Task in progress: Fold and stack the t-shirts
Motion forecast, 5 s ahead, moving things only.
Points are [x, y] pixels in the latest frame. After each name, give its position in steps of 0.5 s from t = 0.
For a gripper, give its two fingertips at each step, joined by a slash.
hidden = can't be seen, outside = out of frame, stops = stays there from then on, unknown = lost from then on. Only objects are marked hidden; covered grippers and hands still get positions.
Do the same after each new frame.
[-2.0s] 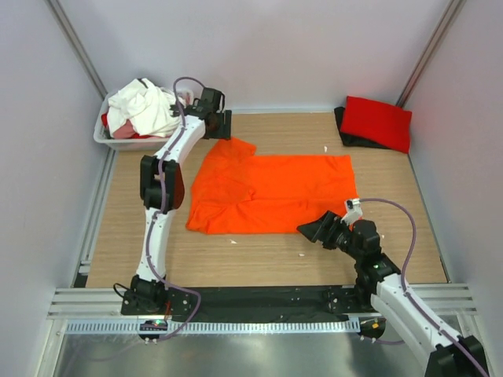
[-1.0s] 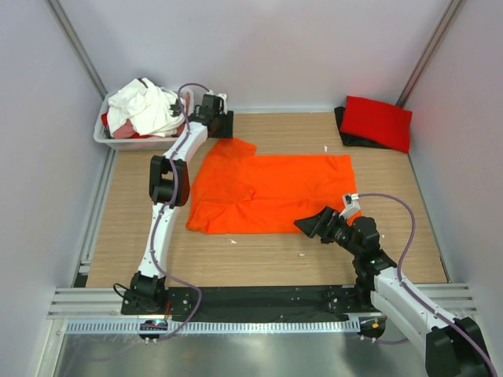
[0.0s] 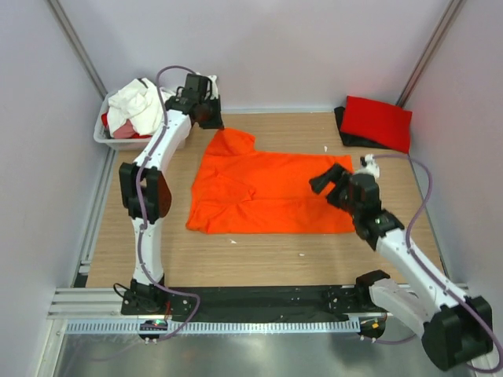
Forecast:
robot's left gripper: [224, 128]/[224, 127] [226, 156]/[226, 156] [225, 156]/[225, 156] [225, 156]/[225, 156] [222, 156]/[223, 156] [219, 153]/[219, 152] [212, 156]/[212, 156] [206, 169]/[206, 169] [214, 140]/[215, 140] [210, 153]/[211, 153] [205, 169]/[205, 169]
robot's right gripper: [312, 179]/[331, 192] [334, 142]/[354, 154] [337, 154]/[353, 161] [343, 156]/[353, 161] [347, 157]/[347, 157] [349, 151]/[350, 151] [350, 161]/[351, 161] [354, 162]/[354, 162] [351, 141]/[351, 141] [350, 149]/[351, 149] [349, 162]/[349, 163]

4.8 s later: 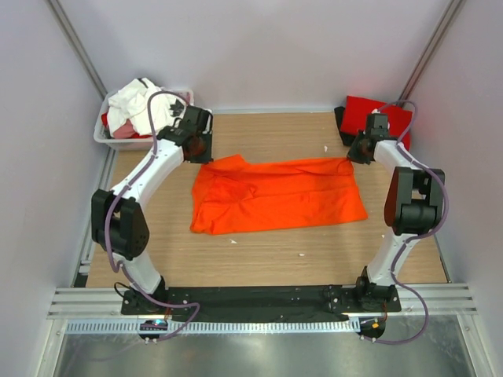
orange t-shirt: [275, 195] [276, 201] [276, 203] [276, 204] [276, 204] [276, 204] [276, 204] [276, 204] [271, 206] [260, 211] [245, 214]
robot's left gripper: [206, 161]/[206, 161] [207, 175]/[207, 175] [205, 187]/[206, 187] [190, 202]/[208, 202] [204, 200]/[215, 199] [208, 203]/[218, 202] [208, 206]/[217, 206] [209, 212]/[218, 211] [214, 212]/[222, 211] [217, 169]/[223, 169] [233, 152]/[246, 152]
robot's right gripper: [350, 159]/[350, 159] [350, 166]/[350, 166] [353, 172]/[354, 172] [353, 179]/[371, 190] [342, 158]/[354, 164] [322, 170]/[330, 172] [343, 200]/[351, 203] [336, 181]/[346, 185] [317, 192]/[328, 195] [275, 244]/[288, 244] [258, 213]/[276, 212]

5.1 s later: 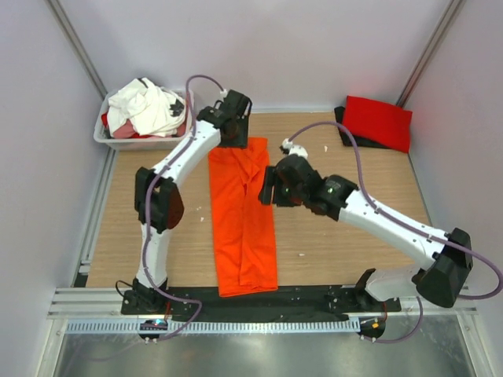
orange t-shirt: [243, 214] [243, 214] [243, 214] [243, 214] [243, 214] [243, 214] [243, 214] [247, 206] [250, 192] [252, 188] [252, 185]
robot's left gripper: [227, 146]/[241, 147] [179, 197]/[200, 196] [159, 212]/[183, 210] [156, 213]/[181, 210] [154, 213]/[179, 209] [154, 213]/[179, 208] [154, 212]/[179, 208] [154, 212]/[179, 208] [154, 212]/[179, 207] [154, 212]/[179, 207] [181, 215]/[202, 209]
robot's right gripper: [260, 196]/[278, 197] [256, 164]/[270, 166] [253, 166]/[264, 170] [248, 166]/[257, 170] [222, 172]/[229, 175] [245, 163]/[255, 165] [231, 170]/[242, 168] [242, 169]/[255, 167] [249, 152]/[262, 149] [248, 147]/[267, 141] [269, 195]/[289, 194]

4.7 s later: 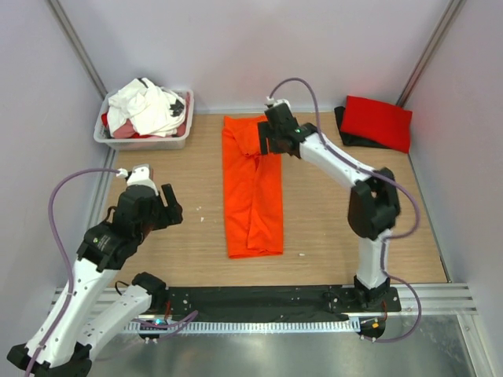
robot's left gripper: [159, 212]/[182, 207] [199, 230]/[218, 225] [218, 243]/[234, 241] [229, 246]/[231, 246] [230, 244]/[230, 244] [224, 247]/[234, 245] [216, 248]/[230, 245] [223, 254]/[235, 251] [226, 254]/[236, 251] [229, 253]/[235, 252] [230, 253]/[233, 252]
robot's right gripper: [265, 150]/[285, 147] [270, 230]/[290, 230] [266, 239]/[284, 239] [273, 243]/[287, 242] [292, 245]/[305, 244] [294, 245]/[312, 245] [284, 244]/[299, 246] [282, 245]/[296, 248] [283, 248]/[294, 250] [284, 250]/[295, 253] [287, 252]/[295, 254]

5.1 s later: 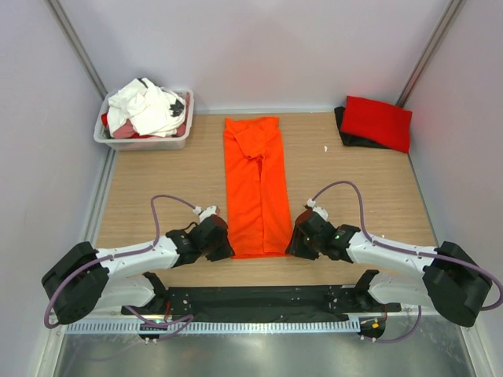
orange t-shirt: [256, 188] [256, 190] [253, 190] [253, 178] [254, 171] [254, 169] [254, 167] [254, 166] [254, 166] [255, 169] [268, 189]
robot's left gripper: [230, 253]/[233, 252] [232, 256]/[232, 256] [228, 249]/[228, 249] [223, 210]/[223, 210] [226, 184]/[227, 184] [229, 175]/[229, 175] [227, 174]/[228, 174] [213, 144]/[223, 140] [226, 179]/[235, 176] [237, 207]/[245, 205] [243, 231]/[251, 230]
robot's right gripper: [286, 251]/[295, 254] [292, 254]/[292, 254] [286, 247]/[287, 248] [285, 202]/[285, 202] [284, 179]/[284, 179] [284, 173]/[284, 173] [280, 169]/[283, 169] [282, 135]/[294, 138] [276, 174]/[277, 174] [281, 201]/[281, 201] [293, 226]/[293, 226]

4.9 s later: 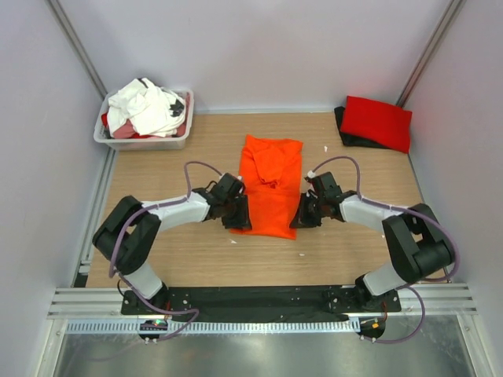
orange t-shirt: [268, 187] [263, 202] [263, 203] [263, 203] [263, 203] [263, 203] [263, 204] [263, 206] [262, 196] [263, 182] [264, 172]
robot's left gripper: [243, 228]/[251, 227] [236, 244]/[247, 243] [216, 251]/[230, 248] [215, 252]/[230, 249] [218, 249]/[230, 246] [224, 247]/[229, 246] [226, 249]/[226, 249] [228, 251]/[228, 251] [234, 219]/[235, 219] [231, 197]/[231, 197] [227, 138]/[246, 127]
robot's right gripper: [292, 225]/[292, 225] [303, 233]/[309, 234] [289, 251]/[304, 256] [285, 251]/[295, 255] [287, 252]/[292, 254] [288, 253]/[292, 254] [293, 253]/[293, 253] [298, 252]/[298, 252] [294, 220]/[295, 220] [298, 195]/[299, 195] [279, 112]/[296, 118]

